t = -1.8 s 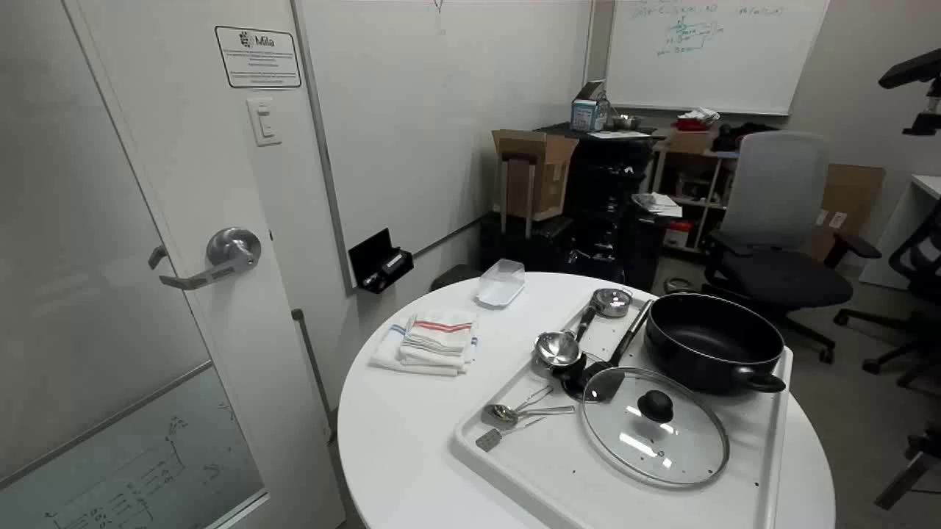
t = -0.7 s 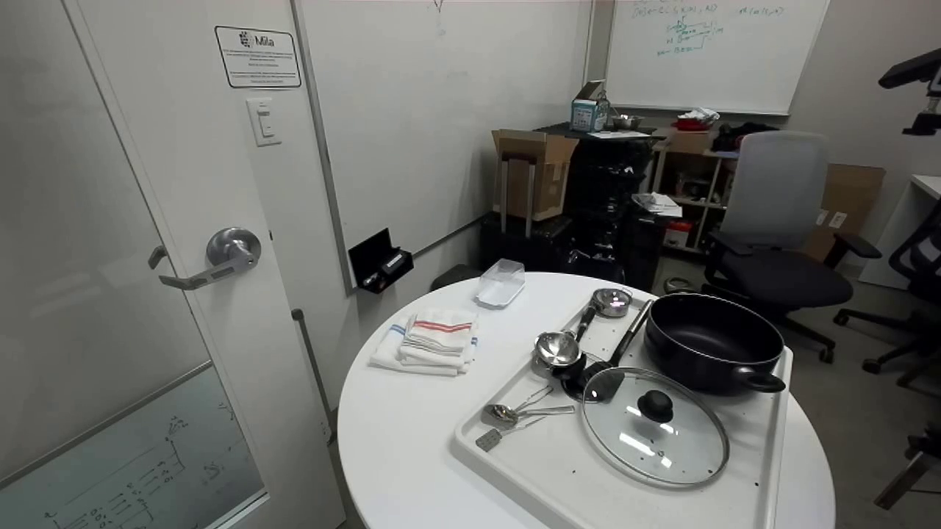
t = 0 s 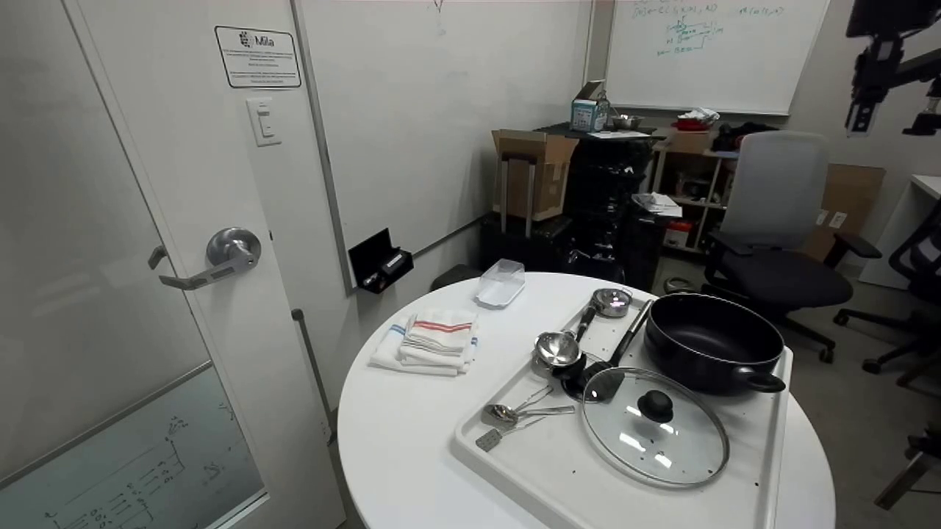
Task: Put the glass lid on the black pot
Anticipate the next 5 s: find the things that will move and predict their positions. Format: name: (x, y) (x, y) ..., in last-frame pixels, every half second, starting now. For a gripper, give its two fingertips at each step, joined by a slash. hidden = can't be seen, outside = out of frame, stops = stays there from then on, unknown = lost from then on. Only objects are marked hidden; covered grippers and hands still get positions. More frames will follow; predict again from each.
gripper: (853, 128)/(854, 137) (780, 167)/(785, 184) (737, 199)/(747, 224) (697, 238)/(712, 265) (670, 271)/(692, 301) (664, 301)/(697, 333) (666, 321)/(706, 350) (656, 341)/(700, 369) (645, 364)/(689, 392) (627, 379)/(670, 407) (629, 385)/(666, 409)

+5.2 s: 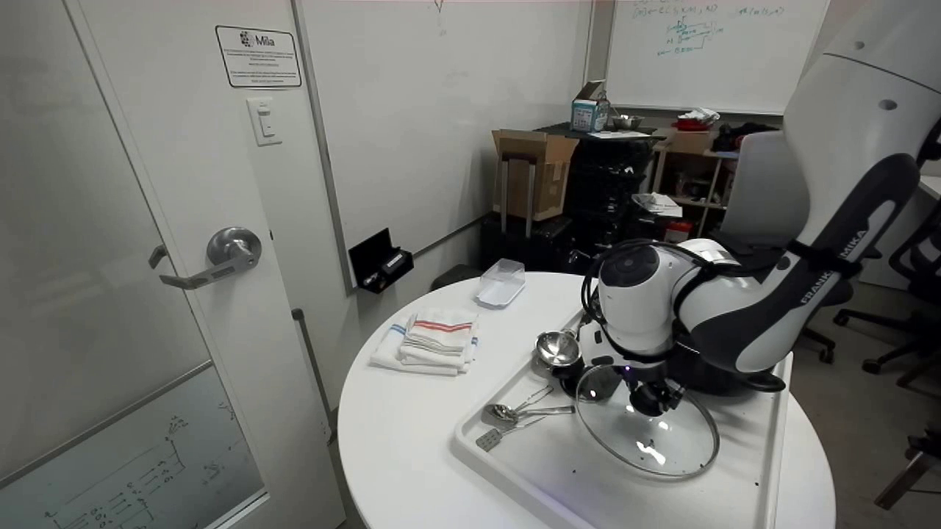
glass lid with black knob: (647, 420) (644, 412) (645, 403) (647, 394) (645, 357) (655, 325) (676, 309) (700, 305) (721, 305) (734, 307) (737, 311)
gripper: (633, 388)/(661, 406) (633, 383)/(656, 398) (634, 379)/(659, 394) (635, 363)/(661, 379) (637, 324)/(661, 341) (649, 292)/(670, 310) (672, 278)/(689, 294) (697, 277)/(712, 293) (720, 276)/(734, 292) (734, 282)/(746, 297) (737, 286)/(748, 301)

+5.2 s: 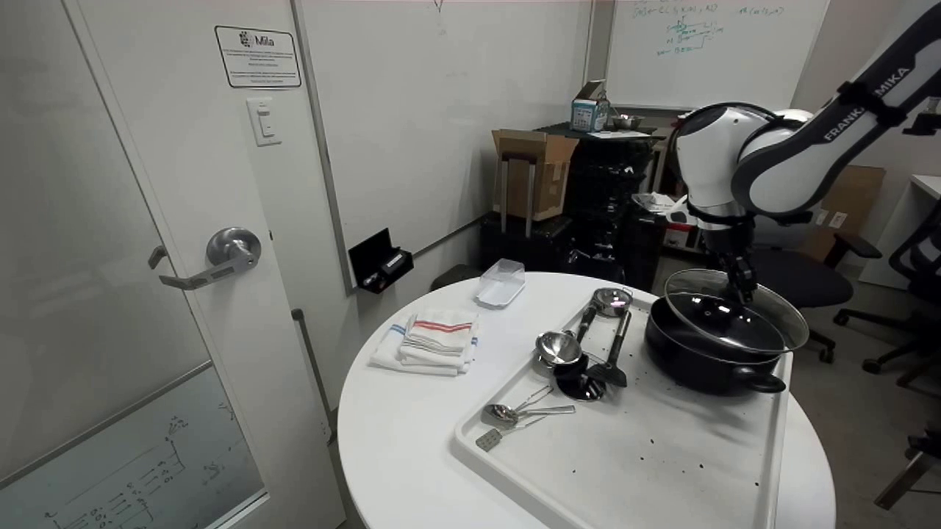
glass lid with black knob: (737, 312) (726, 309) (723, 311) (722, 313) (720, 315) (719, 317) (715, 320) stops
gripper: (736, 286)/(746, 300) (727, 284)/(735, 298) (722, 288)/(729, 302) (722, 290)/(729, 304) (721, 291)/(728, 304) (721, 293)/(727, 306) (716, 297)/(722, 310) stops

